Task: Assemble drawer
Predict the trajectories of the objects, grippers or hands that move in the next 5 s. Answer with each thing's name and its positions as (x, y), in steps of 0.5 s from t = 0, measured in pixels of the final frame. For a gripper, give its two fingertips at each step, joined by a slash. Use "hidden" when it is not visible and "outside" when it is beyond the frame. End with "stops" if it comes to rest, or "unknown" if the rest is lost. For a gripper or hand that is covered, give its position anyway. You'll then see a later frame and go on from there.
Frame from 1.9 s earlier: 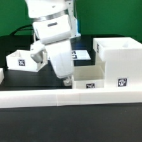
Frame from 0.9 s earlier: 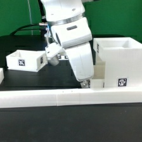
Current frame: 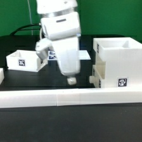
gripper: (72, 82)/(69, 72) (46, 60)/(50, 53) (45, 59)/(51, 53) (26, 53)/(44, 48) (25, 53)/(46, 49) (22, 52)/(44, 50) (25, 52)/(46, 51) (28, 57)/(47, 56) (30, 58)/(49, 57) (33, 63)/(51, 62) (36, 63)/(51, 63)

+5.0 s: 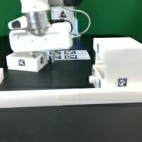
white drawer with knob: (27, 60) (29, 61) (33, 60) (41, 59) (48, 59) (54, 60) (60, 59) (71, 60) (75, 63) (80, 65) (80, 65)
gripper: (36, 63)/(51, 63) (43, 63)/(45, 63) (51, 62)/(53, 62) (65, 54)/(67, 54) (62, 55)/(64, 55) (61, 57)/(62, 56) (60, 57)/(61, 56) (61, 58)/(61, 58) (65, 60)/(65, 60) (69, 63)/(68, 62) (70, 62)/(70, 62)

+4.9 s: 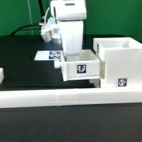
white drawer with knob: (80, 65) (82, 65) (86, 65) (87, 66) (88, 66) (88, 66) (88, 66) (89, 66) (89, 66) stops
gripper: (69, 63)/(69, 62) (71, 62)/(71, 62) (74, 63)/(74, 63) (77, 64)/(76, 63) (78, 64)/(78, 63) (78, 64)/(78, 63) (79, 64)/(79, 63) (80, 63)/(80, 63) (79, 63)/(78, 63) (80, 63)/(79, 63) (83, 63)/(80, 57)

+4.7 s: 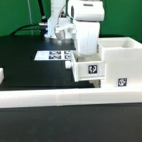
white drawer with knob: (90, 65) (90, 65) (90, 65) (90, 65) (90, 65) (91, 65) (95, 64) (100, 63) (99, 64) (99, 64) (104, 64)
gripper: (80, 63)/(79, 62) (84, 59)/(80, 52) (75, 51)/(71, 45) (55, 56)/(52, 49) (57, 70)/(53, 61) (70, 70)/(66, 60) (73, 70)/(68, 60) (79, 67)/(74, 58) (77, 73)/(72, 64) (78, 73)/(75, 64) (83, 73)/(79, 64)

